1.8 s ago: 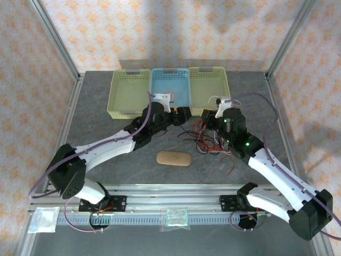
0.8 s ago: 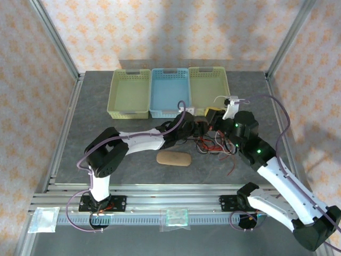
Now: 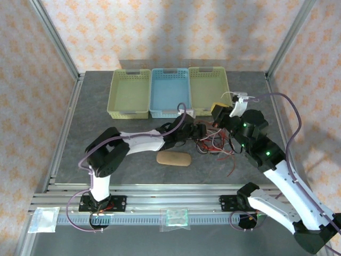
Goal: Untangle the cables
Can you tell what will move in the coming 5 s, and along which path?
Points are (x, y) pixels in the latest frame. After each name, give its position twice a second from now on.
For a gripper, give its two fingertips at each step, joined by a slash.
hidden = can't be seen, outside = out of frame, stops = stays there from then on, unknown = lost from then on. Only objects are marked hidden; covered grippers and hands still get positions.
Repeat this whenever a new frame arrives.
thin white cable: (211, 133) (210, 116) (209, 109) (207, 101) (205, 93) stops
robot's left gripper: (195, 128)/(205, 128) (176, 113)/(187, 113) (162, 114)/(174, 113) (160, 115)/(172, 114) (161, 116)/(174, 115) (168, 117)/(181, 117) (173, 113)/(185, 113) (179, 104)/(192, 104) (179, 106)/(192, 107) (180, 120)/(193, 123) (178, 125)/(191, 126)
robot's right gripper: (214, 104)/(214, 104) (209, 89)/(209, 89) (211, 73)/(211, 73) (202, 72)/(202, 72) (197, 88)/(202, 88) (202, 80)/(211, 80) (207, 93)/(216, 93) (206, 97)/(221, 99) (209, 101)/(225, 106) (211, 126)/(222, 131) (209, 136)/(219, 140)

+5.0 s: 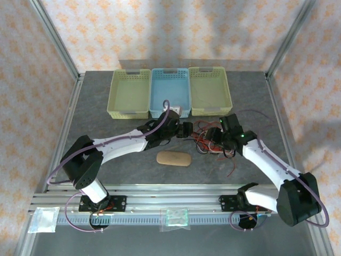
black cable: (197, 137) (197, 137) (197, 137) (197, 137) (197, 137) (196, 135) (195, 130) (193, 124) (193, 113) (187, 99) (182, 93)
white cable: (215, 146) (215, 146) (215, 146) (215, 146) (215, 146) (212, 145) stops
black cable: (205, 143) (205, 143) (205, 143) (205, 143) (205, 143) (204, 143) (201, 141) (200, 141) stops
robot's left gripper: (178, 125)/(191, 126) (176, 128)/(188, 128) (180, 132)/(190, 130) (181, 131)/(190, 128) (181, 131)/(186, 129) (185, 127)/(185, 127) (187, 117)/(187, 117) (190, 114)/(190, 114) (188, 106)/(188, 106) (182, 86)/(183, 86) (181, 84)/(181, 84)
robot's right gripper: (209, 136)/(219, 140) (208, 137)/(216, 141) (208, 135)/(215, 139) (209, 133)/(216, 137) (210, 131)/(216, 134) (204, 125)/(209, 128) (196, 125)/(200, 128) (196, 130)/(199, 132) (204, 130)/(207, 132) (212, 115)/(219, 119) (213, 103)/(223, 106)

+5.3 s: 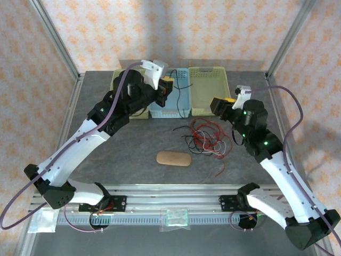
black cable: (180, 91) (174, 79) (170, 83) (167, 87) (164, 91) (164, 94) stops
robot's left gripper: (173, 80)/(173, 80) (170, 63)/(170, 63) (168, 67)/(168, 67) (168, 68)/(168, 68) (166, 85)/(171, 86) (167, 79)/(185, 83) (167, 102)/(186, 105) (170, 121)/(188, 122) (176, 132)/(189, 132) (199, 137)/(210, 140) (202, 140)/(210, 141)
robot's right gripper: (214, 98)/(225, 99) (210, 99)/(220, 101) (209, 97)/(220, 99) (209, 103)/(220, 106) (210, 103)/(222, 107) (209, 109)/(226, 116) (206, 118)/(224, 125) (205, 119)/(220, 125) (211, 127)/(221, 130) (222, 131)/(228, 134) (218, 126)/(223, 129)

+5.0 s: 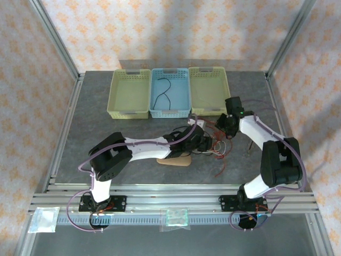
red cable: (220, 141) (220, 141) (220, 141) (220, 140) (218, 135) (217, 129) (219, 119) (223, 105) (227, 98) (212, 105) (197, 110)
robot's left gripper: (202, 140)/(210, 141) (199, 142)/(207, 143) (199, 142)/(207, 143) (199, 142)/(207, 144) (197, 139)/(208, 141) (196, 135)/(207, 135) (195, 136)/(206, 137) (195, 136)/(206, 137) (186, 122)/(200, 124) (151, 94)/(171, 100) (165, 87)/(179, 107)
robot's right gripper: (218, 126)/(223, 129) (214, 126)/(220, 131) (213, 128)/(219, 133) (214, 130)/(218, 132) (217, 125)/(217, 125) (219, 120)/(219, 120) (223, 106)/(223, 106) (233, 88)/(233, 88) (236, 83)/(236, 83) (213, 93)/(213, 93) (195, 101)/(195, 101)

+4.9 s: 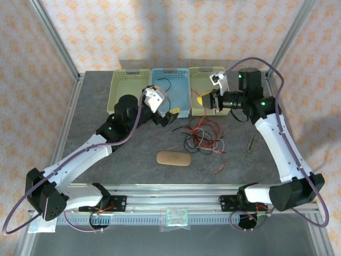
red cable: (198, 109) (192, 112) (188, 114) (187, 114) (188, 114) (176, 103) (151, 85) (135, 80) (131, 84) (130, 92) (132, 94)
robot's left gripper: (162, 90)/(178, 107) (176, 86)/(184, 104) (180, 91)/(185, 104) (183, 95)/(186, 102) (186, 100)/(186, 101) (172, 94)/(172, 95) (131, 72)/(131, 72) (117, 78)/(117, 78) (113, 79)/(113, 79) (112, 84)/(119, 81) (129, 86)/(146, 83)
robot's right gripper: (198, 99)/(198, 99) (189, 106)/(189, 106) (189, 107)/(189, 107) (189, 107)/(189, 107) (189, 106)/(189, 106) (196, 104)/(207, 95) (208, 103)/(225, 102) (210, 100)/(229, 103) (212, 99)/(231, 104) (211, 102)/(230, 106) (211, 118)/(224, 121)

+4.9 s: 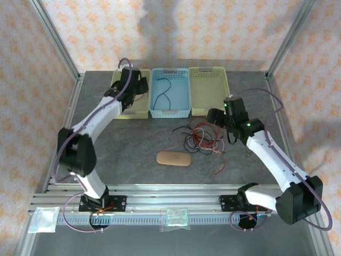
white cable: (208, 142) (208, 142) (208, 142) (208, 142) (208, 142) (207, 139) (207, 136) (207, 133) (206, 119) (208, 106) (213, 97)
robot's left gripper: (124, 85)/(141, 82) (158, 112)/(174, 113) (174, 129)/(189, 129) (179, 136)/(193, 135) (179, 139)/(192, 139) (182, 136)/(196, 135) stops
robot's right gripper: (212, 115)/(227, 119) (205, 132)/(212, 134) (204, 131)/(209, 132) (202, 131)/(206, 132) (201, 131)/(204, 131) (203, 127)/(203, 127) (204, 121)/(204, 121) (207, 115)/(207, 115) (209, 99)/(209, 99) (214, 87)/(214, 87) (221, 70)/(221, 70)

